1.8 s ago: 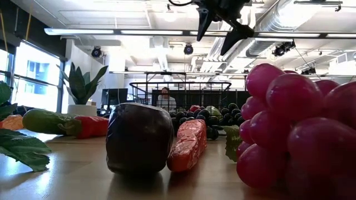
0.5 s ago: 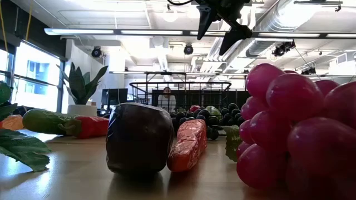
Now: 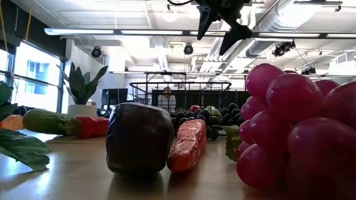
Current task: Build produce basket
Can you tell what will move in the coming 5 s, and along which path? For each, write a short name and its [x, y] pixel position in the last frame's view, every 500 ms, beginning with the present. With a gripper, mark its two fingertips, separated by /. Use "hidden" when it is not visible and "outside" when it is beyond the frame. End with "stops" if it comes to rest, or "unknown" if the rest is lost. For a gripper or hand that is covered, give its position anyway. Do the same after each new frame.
golden brown onion: hidden hidden hidden hidden hidden [96, 31] [133, 35] [152, 51] [159, 67] [160, 80] [161, 89]
robot's left gripper: outside outside outside outside [55, 38]/[66, 23] [94, 42]/[103, 31] [135, 41]/[143, 32] [149, 58]/[158, 55] [158, 74]/[167, 70] [155, 81]/[164, 77] [156, 81]/[167, 74]

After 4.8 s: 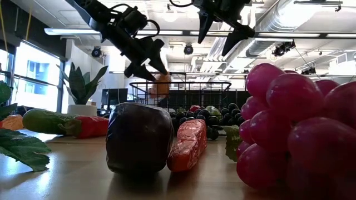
golden brown onion: [160, 85] [163, 95] [166, 105] [169, 116] stops
yellow lemon: hidden hidden hidden hidden hidden hidden hidden hidden hidden [219, 46] [201, 48]
robot's left gripper: [156, 81]/[166, 74] [158, 75]/[168, 66] [155, 56]/[163, 43] [146, 48]/[153, 33] [146, 48]/[152, 33] [143, 51]/[150, 37] [141, 53]/[149, 40] [141, 53]/[149, 40] [141, 53]/[149, 40] [137, 57]/[144, 45] [135, 59]/[142, 47]
robot's right gripper: [200, 44]/[221, 55] [209, 49]/[230, 57] [233, 44]/[251, 55] [265, 44]/[274, 52] [304, 75]/[299, 78] [318, 115]/[308, 110] [318, 138]/[311, 131] [315, 131]/[314, 129] [266, 88]/[269, 90] [208, 49]/[214, 53] [194, 53]/[200, 57]

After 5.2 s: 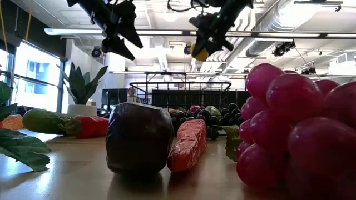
robot's left gripper: [134, 59]/[142, 49] [134, 59]/[142, 49] [126, 64]/[135, 54] [98, 70]/[102, 59] [83, 60]/[74, 42] [67, 28]/outside outside outside outside outside outside
robot's right gripper: [193, 57]/[199, 60] [187, 79]/[196, 82] [188, 76]/[198, 79] [190, 58]/[201, 64] [189, 51]/[201, 59] [186, 41]/[199, 52] [186, 34]/[199, 47] [187, 33]/[200, 47] stops

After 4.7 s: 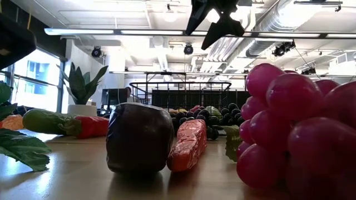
dark avocado: hidden hidden hidden hidden [93, 26] [137, 42] [145, 46] [152, 49] [156, 60] [157, 76] [159, 76]
leafy green vegetable: [11, 136] [15, 128] [19, 120] [18, 127] [18, 127] [18, 124] [19, 122] stops
robot's left gripper: outside outside outside outside [115, 43]/[97, 20] [148, 51]/[145, 43] [153, 60]/[156, 58] [159, 52]/[164, 51] [158, 65]/[165, 66] [159, 78]/[165, 79] [162, 79]/[168, 76]
robot's right gripper: [188, 35]/[202, 48] [189, 36]/[202, 48] [190, 36]/[203, 49] [190, 37]/[203, 49] [193, 44]/[206, 53] [196, 53]/[210, 60] [199, 59]/[213, 64] [201, 62]/[215, 67] [205, 66]/[219, 70] [212, 70]/[225, 73] [219, 74]/[232, 76]

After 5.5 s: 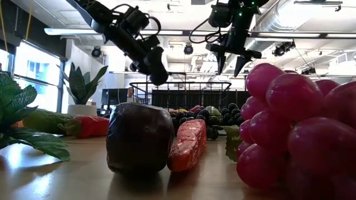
dark avocado: [159, 75] [158, 82] [156, 86] [156, 87] hidden hidden hidden hidden hidden hidden hidden
robot's left gripper: [159, 79]/[167, 78] [158, 85]/[167, 84] [155, 89]/[164, 88] [155, 89]/[164, 88] [155, 90]/[166, 87] [153, 71]/[165, 68] [144, 54]/[154, 48] [139, 53]/[149, 46] [137, 52]/[148, 48] stops
robot's right gripper: [219, 75]/[233, 77] [219, 75]/[233, 77] [219, 75]/[232, 77] [219, 75]/[232, 77] [219, 75]/[232, 77] [219, 75]/[232, 77] [216, 73]/[229, 76] [219, 74]/[231, 75] [239, 81]/[250, 80] [258, 86]/[271, 85] [267, 96]/[280, 95]

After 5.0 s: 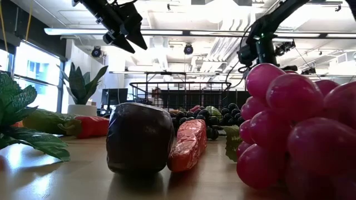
red tomato: hidden hidden hidden hidden hidden hidden hidden hidden hidden [223, 65] [216, 76]
robot's right gripper: [267, 96]/[280, 95] [268, 101]/[280, 100] [269, 105]/[283, 104] [272, 105]/[286, 103] [269, 106]/[282, 105] [271, 111]/[286, 109] [275, 123]/[295, 121] [279, 122]/[297, 118] [273, 113]/[285, 112] [233, 72]/[243, 77] [206, 70]/[217, 77]

